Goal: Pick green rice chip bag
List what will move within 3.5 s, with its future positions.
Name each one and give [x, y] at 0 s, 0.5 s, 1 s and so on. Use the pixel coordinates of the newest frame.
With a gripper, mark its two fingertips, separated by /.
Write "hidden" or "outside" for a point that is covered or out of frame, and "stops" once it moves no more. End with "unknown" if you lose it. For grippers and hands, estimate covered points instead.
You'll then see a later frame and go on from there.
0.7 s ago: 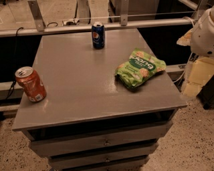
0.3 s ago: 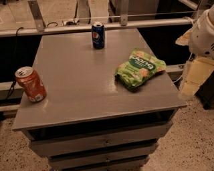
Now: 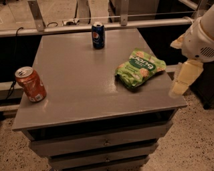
green rice chip bag: [139, 68] [139, 68] [139, 68] [138, 67] [137, 66] [136, 62] [134, 58] [133, 55]
robot gripper: [174, 96]/[171, 45] [154, 93]/[157, 51] [142, 91]/[149, 54] [134, 89]/[142, 55] [126, 87]/[136, 56] [127, 80]/[134, 57] [127, 73]/[132, 58] [128, 68]/[131, 59]

